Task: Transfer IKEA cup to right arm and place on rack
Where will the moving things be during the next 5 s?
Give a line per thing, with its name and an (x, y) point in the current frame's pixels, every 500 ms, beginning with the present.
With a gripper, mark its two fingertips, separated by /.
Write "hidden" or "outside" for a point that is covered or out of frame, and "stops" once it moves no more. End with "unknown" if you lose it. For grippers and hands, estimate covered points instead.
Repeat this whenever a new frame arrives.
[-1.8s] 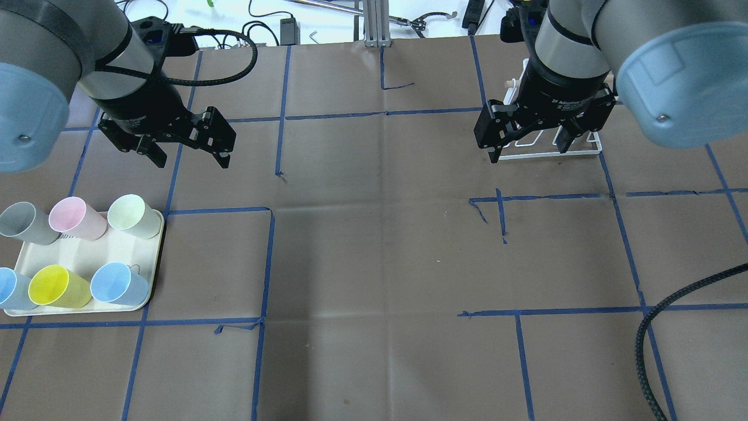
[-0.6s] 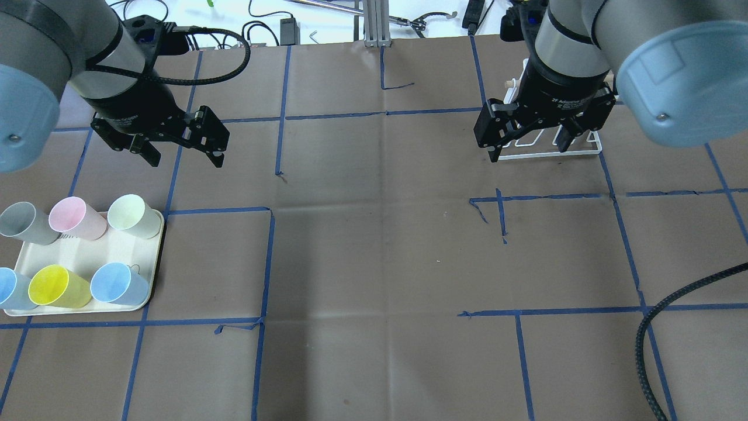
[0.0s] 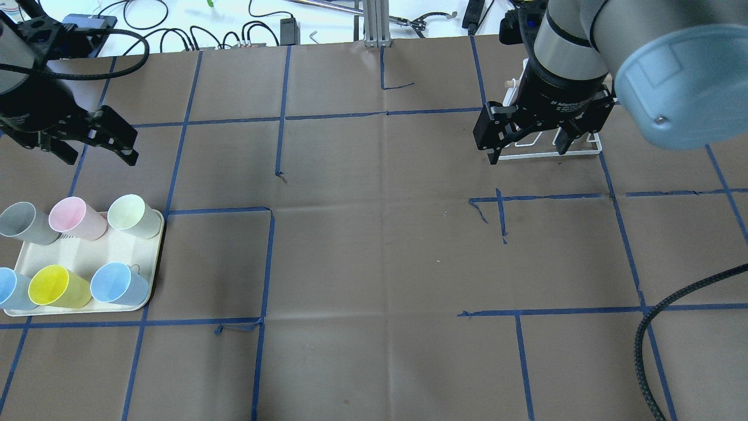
white cup: (134, 216) (134, 216) (134, 216) (134, 216) (134, 217) (133, 219) (129, 223) (105, 205) (91, 156) (112, 91) (184, 72)
robot's left gripper: (77, 161)/(133, 161) (50, 168)/(103, 168) (86, 175)/(131, 175) (116, 201)/(158, 201) (123, 211)/(164, 211) (126, 212)/(164, 212) (125, 222)/(138, 222) (120, 206)/(121, 206) (98, 149)/(99, 149) (121, 75)/(122, 75) (193, 15)/(194, 15)
robot's right gripper: (493, 160)/(555, 151) (493, 160)/(555, 152) (492, 153)/(553, 144) (464, 107)/(521, 104) (450, 76)/(500, 94) (431, 70)/(468, 105) (405, 75)/(426, 120) (407, 58)/(416, 110) (409, 60)/(415, 113) stops

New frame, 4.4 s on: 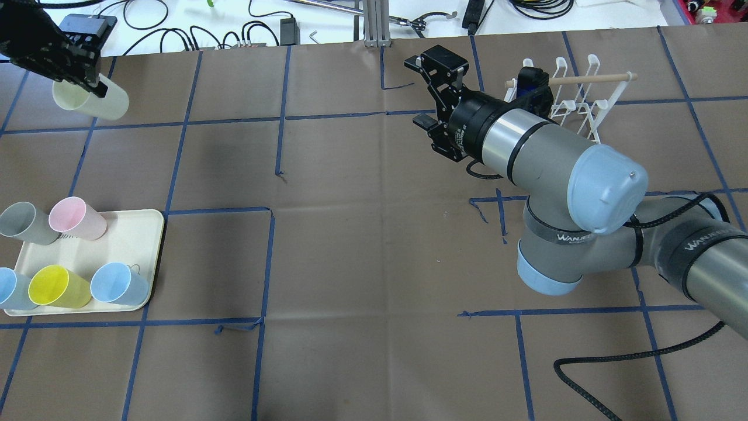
white cup: (91, 97) (163, 77) (235, 57) (307, 38) (341, 72) (356, 82) stops
robot's left gripper: (104, 92)/(105, 92) (170, 31)/(171, 31) (259, 6)/(260, 6) (315, 57)/(315, 58) (352, 97)/(353, 97) (361, 103)/(361, 104) (363, 106)/(364, 107) (365, 109)/(366, 110) (365, 109)/(366, 109) (363, 105)/(364, 106) (339, 94)/(366, 108)
robot's right gripper: (410, 62)/(417, 115) (411, 63)/(417, 116) (410, 63)/(416, 116) (409, 63)/(411, 118) (404, 66)/(407, 120) (380, 65)/(386, 119) (370, 54)/(377, 108) (364, 56)/(372, 108) (361, 61)/(369, 107) (359, 64)/(366, 101) (358, 60)/(364, 97)

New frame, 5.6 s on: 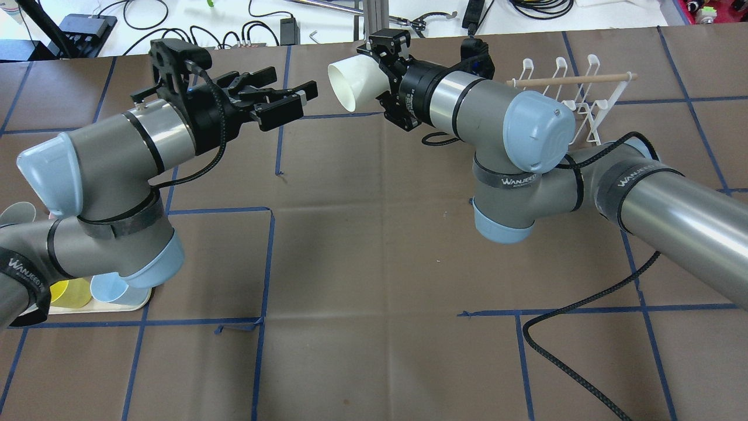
white cup: (359, 81) (412, 48) (464, 16) (494, 13) (513, 22) (518, 38) (519, 49) (521, 62) (519, 79) stops
robot's left gripper: (277, 73)/(315, 86) (222, 51)/(265, 50) (171, 70)/(223, 61) (156, 125)/(215, 121) (154, 137)/(214, 134) (118, 155)/(178, 152) (55, 211)/(112, 208) (58, 245)/(110, 244) (78, 269)/(126, 268) (99, 278)/(143, 277) (111, 288)/(153, 287)
robot's right gripper: (363, 49)/(371, 86) (411, 9)/(419, 45) outside/(482, 6) outside outside (518, 14)/(549, 17) (521, 24)/(551, 28) (517, 32)/(550, 37) (513, 27)/(555, 33) outside/(552, 6) outside/(513, 15)

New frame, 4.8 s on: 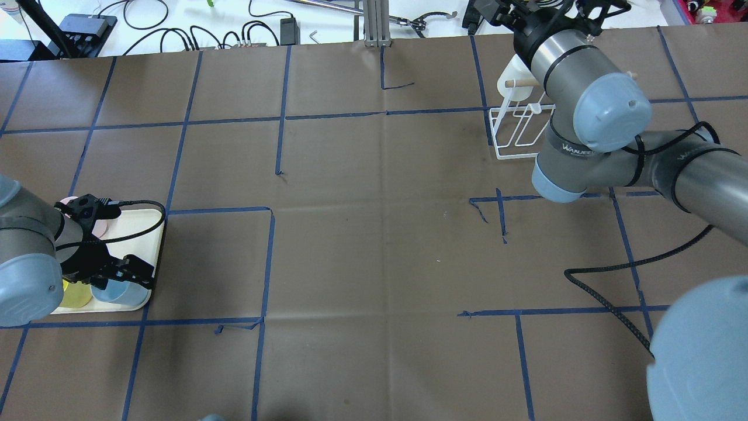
light blue cup: (119, 284) (119, 287) (104, 271) (74, 236) (99, 148) (124, 59) (197, 11) (261, 17) (300, 50) (333, 72) (345, 81)
robot's left gripper: (107, 285)/(150, 284) (117, 290)/(150, 290) (129, 285)/(132, 285) (89, 236)/(91, 236) (50, 145)/(51, 145) (126, 54)/(128, 54) outside (263, 24)/(264, 24) (304, 68)/(305, 69) (340, 93)/(341, 94) (349, 103)/(350, 104)
robot's right gripper: outside/(527, 6) outside/(485, 34) (449, 9)/(458, 59) (451, 12)/(453, 65) (454, 11)/(453, 66) (455, 10)/(453, 65) (455, 9)/(453, 65) (454, 10)/(453, 65) (455, 11)/(453, 66) (449, 27)/(450, 80) (417, 43)/(421, 97)

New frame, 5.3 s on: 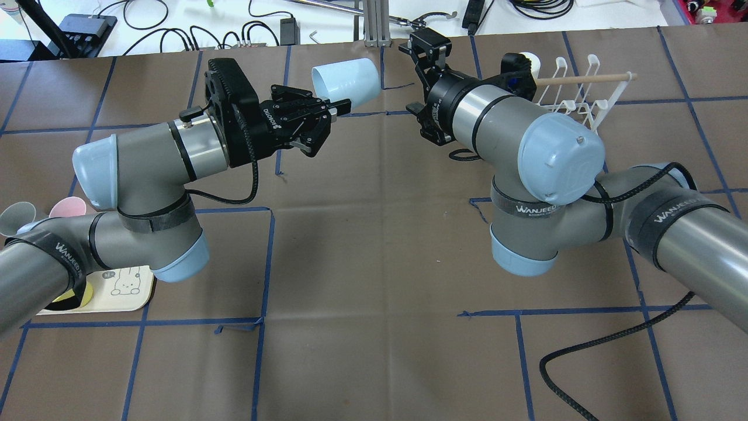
light blue cup: (346, 82) (346, 82) (346, 82) (346, 82) (346, 83) (345, 85) (345, 85) (355, 79) (380, 61) (406, 44) (460, 20)
robot's left gripper: (350, 103)/(350, 104) (349, 103)/(350, 104) (349, 103)/(350, 104) (349, 103)/(350, 104) (349, 103)/(350, 104) (349, 103)/(350, 104) (349, 101)/(350, 103) (341, 92)/(354, 106) (305, 78)/(334, 107) (251, 64)/(285, 86) (219, 54)/(260, 62)
robot's right gripper: (405, 49)/(411, 104) (389, 46)/(395, 104) (374, 49)/(380, 107) (367, 55)/(375, 112) (350, 53)/(360, 109) (348, 55)/(357, 109) (346, 62)/(354, 102) (345, 61)/(353, 102) (349, 56)/(357, 97) (401, 19)/(409, 60) outside/(473, 24)

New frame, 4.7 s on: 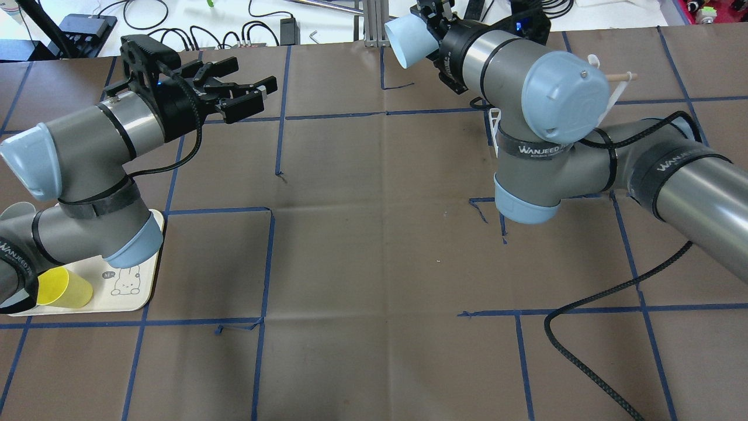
light blue cup: (414, 39) (481, 11) (561, 2) (597, 7) (612, 16) (606, 24) (603, 29) (580, 76) (587, 75) stops
robot's left gripper: (238, 62)/(274, 80) (216, 51)/(259, 57) (193, 80)/(242, 84) (170, 132)/(226, 130) (168, 151)/(226, 142) stops
robot's right gripper: (418, 10)/(429, 49) outside/(503, 9) outside outside outside (592, 18)/(628, 16) (586, 31)/(621, 30) (579, 37)/(622, 38) (583, 27)/(629, 30) (594, 3)/(645, 7) (582, 9)/(635, 12)

